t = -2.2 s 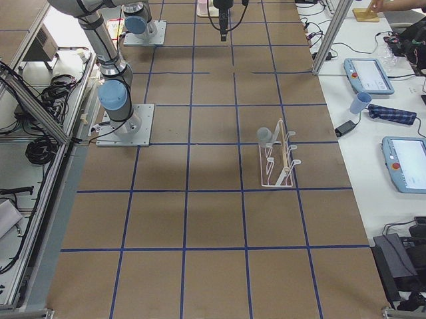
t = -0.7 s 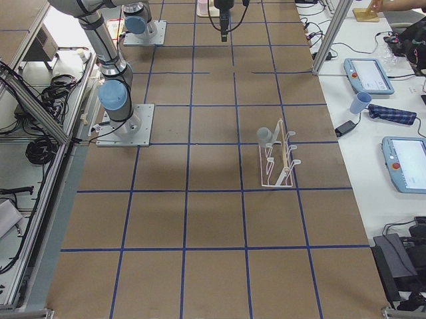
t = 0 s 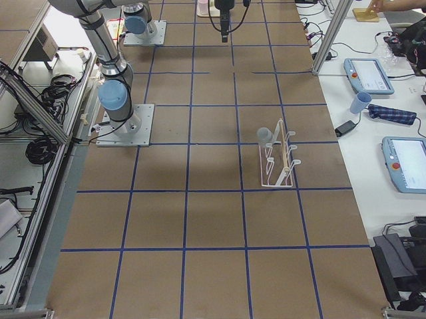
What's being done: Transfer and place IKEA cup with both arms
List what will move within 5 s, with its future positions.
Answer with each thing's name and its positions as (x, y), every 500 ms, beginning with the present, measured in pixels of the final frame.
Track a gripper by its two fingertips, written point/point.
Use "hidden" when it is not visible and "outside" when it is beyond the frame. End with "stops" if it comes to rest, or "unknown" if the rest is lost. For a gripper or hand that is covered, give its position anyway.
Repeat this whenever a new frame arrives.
robot's right gripper: (225, 30)/(225, 42) (230, 41)/(229, 54) (233, 58)/(233, 73) (237, 75)/(239, 93) (251, 99)/(256, 117) (258, 116)/(263, 134) (259, 121)/(264, 139) (260, 125)/(265, 143) (260, 127)/(265, 145) stops

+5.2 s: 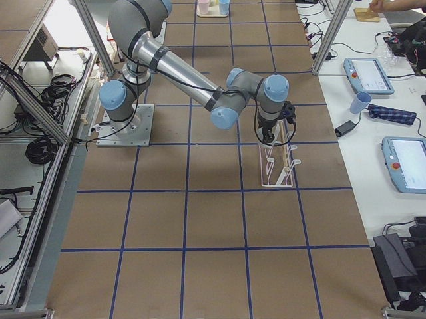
pale grey cup: (265, 135) (263, 129) (255, 118) (241, 102) (227, 87) (218, 65) hidden hidden hidden hidden hidden
robot's left gripper: outside outside outside outside outside outside outside outside (226, 3)/outside (227, 10)/outside (226, 12)/outside
robot's right gripper: (261, 129)/(265, 142) (260, 125)/(264, 138) (251, 113)/(255, 125) (237, 93)/(240, 106) (220, 73)/(223, 86) (212, 55)/(214, 70) (215, 30)/(213, 47) (224, 8)/(217, 24) outside/(221, 10) outside/(218, 3) outside/(213, 1)

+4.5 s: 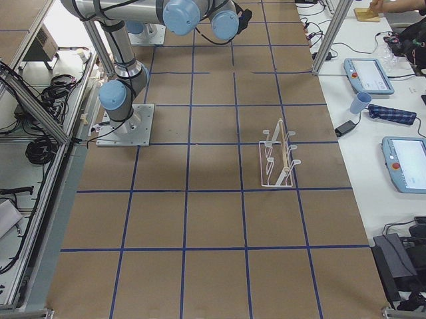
robot's left gripper: (227, 10)/outside (226, 12)/outside (228, 13)/outside (225, 13)/outside (217, 14)/outside (218, 11)/outside (219, 8)/outside (218, 7)/outside (217, 0)/outside stops
robot's right gripper: outside/(218, 3) outside/(214, 1) outside outside outside outside outside outside outside outside/(209, 2) outside/(209, 2)

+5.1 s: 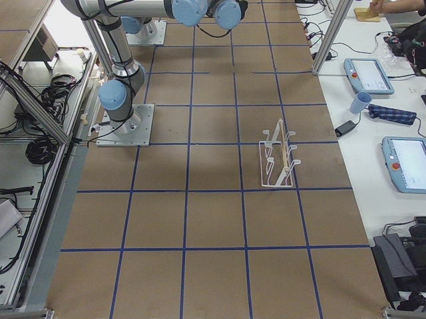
robot's left gripper: outside (221, 3)/(220, 2) (232, 10)/(232, 9) (238, 14)/(239, 14) (233, 2)/(233, 2) outside outside outside outside outside outside
robot's right gripper: outside/(209, 2) outside/(211, 4) outside/(212, 18) (218, 14)/(214, 36) (225, 24)/(224, 42) (233, 29)/(232, 44) (233, 32)/(232, 45) stops

